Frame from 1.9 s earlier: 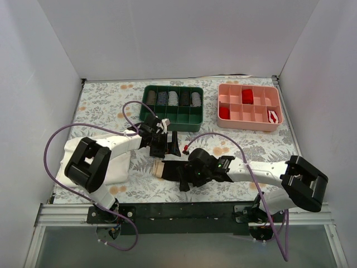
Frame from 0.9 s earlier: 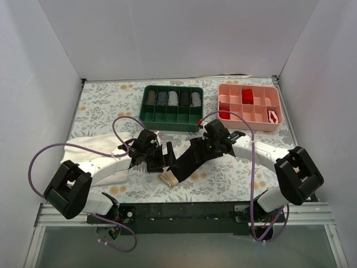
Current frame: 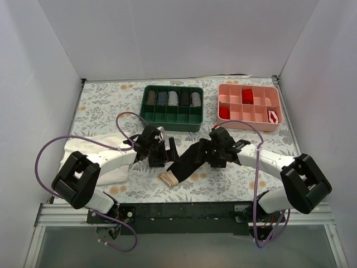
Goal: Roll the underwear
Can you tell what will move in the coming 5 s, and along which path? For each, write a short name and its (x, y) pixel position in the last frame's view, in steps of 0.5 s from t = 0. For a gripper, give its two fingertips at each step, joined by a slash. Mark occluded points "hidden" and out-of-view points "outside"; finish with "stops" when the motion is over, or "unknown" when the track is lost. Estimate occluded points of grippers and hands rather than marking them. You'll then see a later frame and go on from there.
black underwear with beige waistband: (185, 165) (184, 164) (184, 162) (183, 161) (182, 160) (183, 160) (183, 160) (182, 160) (181, 159) stops
robot's left gripper: (164, 165)/(181, 161) (164, 173)/(180, 168) (164, 181)/(179, 174) (164, 177)/(180, 171) (166, 168)/(177, 164) (171, 171)/(178, 168) (172, 171)/(175, 170) (173, 170)/(174, 170) (169, 170)/(170, 169) (165, 171)/(166, 171) (164, 171)/(165, 170)
robot's right gripper: (194, 161)/(210, 165) (187, 153)/(203, 156) (182, 149)/(198, 150) (187, 143)/(203, 141) (196, 153)/(212, 151) (198, 161)/(213, 159) (196, 169)/(210, 165) (189, 179)/(202, 168) (185, 186)/(191, 173) (178, 187)/(181, 172) (172, 193)/(174, 178)

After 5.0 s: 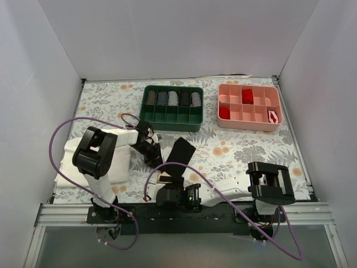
robot's left gripper: (164, 171)/(165, 170) (164, 171)/(165, 170) (164, 171)/(165, 170) (164, 171)/(165, 170) (159, 167)/(165, 165) (153, 161)/(161, 158) (155, 165)/(163, 161) (157, 168)/(165, 164) (162, 169)/(169, 166) (167, 171)/(174, 169) (171, 169)/(175, 168)
robot's right gripper: (170, 192)/(172, 177) (167, 186)/(170, 174) (167, 184)/(169, 174) (167, 183)/(168, 180) (168, 180)/(168, 179) (171, 181)/(171, 180) (175, 178)/(175, 177) (178, 173)/(178, 173) (181, 172)/(181, 172) stops

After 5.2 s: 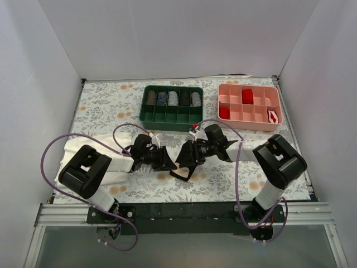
black underwear with beige waistband: (185, 161) (188, 162) (189, 161) (189, 161) (190, 160) (181, 164) (177, 168) (180, 167) (183, 167) stops
robot's left gripper: (173, 169)/(176, 168) (175, 168)/(178, 167) (175, 169)/(179, 167) (176, 170)/(179, 168) (176, 170)/(179, 169) (163, 165)/(173, 161) (146, 164)/(158, 158) (152, 163)/(163, 159) (161, 166)/(171, 164) (166, 171)/(175, 169) (170, 171)/(177, 169)
robot's right gripper: (179, 166)/(184, 166) (183, 175)/(191, 168) (178, 179)/(184, 169) (183, 180)/(188, 170) (183, 177)/(185, 174) (177, 179)/(178, 177) (169, 182)/(170, 180) (175, 178)/(176, 178) (182, 177)/(183, 178) (182, 175)/(183, 176) (182, 174)/(183, 175)

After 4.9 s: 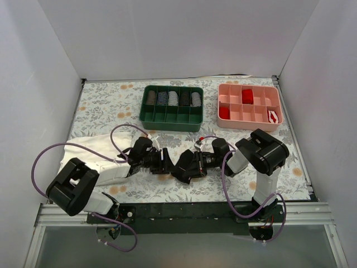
robot's left gripper: (169, 172)/(177, 170) (173, 169)/(180, 167) (176, 168)/(182, 166) (177, 168)/(183, 165) (177, 167)/(184, 165) (177, 168)/(183, 166) (176, 168)/(183, 165) (163, 164)/(177, 160) (157, 169)/(170, 166) (163, 166)/(175, 163) (167, 167)/(176, 163)
robot's right gripper: (182, 175)/(183, 175) (181, 167)/(187, 167) (186, 169)/(195, 162) (182, 177)/(190, 167) (187, 180)/(195, 171) (187, 179)/(195, 170) (188, 178)/(190, 175) (182, 180)/(184, 178) (182, 178)/(183, 178) (181, 175)/(183, 176) (180, 173)/(182, 174)

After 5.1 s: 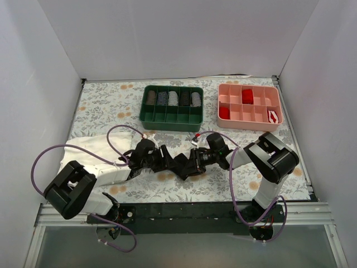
robot's left gripper: (169, 166)/(176, 164) (172, 167)/(176, 165) (173, 166)/(178, 164) (172, 167)/(177, 165) (173, 167)/(178, 166) (168, 166)/(178, 164) (156, 158)/(170, 153) (157, 164)/(170, 160) (162, 167)/(174, 163) (169, 166)/(176, 163) (171, 166)/(175, 164)
robot's right gripper: (181, 174)/(182, 175) (181, 173)/(186, 173) (188, 174)/(197, 168) (180, 175)/(188, 165) (182, 176)/(187, 168) (181, 174)/(183, 172) (176, 175)/(178, 173) (179, 173)/(180, 173) (180, 173)/(181, 173) (180, 173)/(181, 174) (179, 168)/(185, 168)

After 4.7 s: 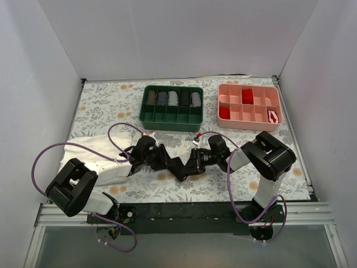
robot's left gripper: (170, 166)/(175, 164) (171, 165)/(175, 164) (171, 165)/(176, 164) (171, 166)/(176, 164) (170, 167)/(176, 164) (164, 162)/(175, 158) (164, 166)/(175, 163) (169, 164)/(179, 161) (174, 164)/(181, 161) stops
robot's right gripper: (180, 173)/(182, 174) (183, 166)/(190, 163) (182, 172)/(190, 165) (179, 174)/(186, 167) (181, 173)/(182, 172) (182, 171)/(183, 171) (184, 171)/(185, 170) (184, 171)/(185, 171) (186, 168)/(192, 168) (182, 167)/(190, 161) (181, 173)/(190, 166)

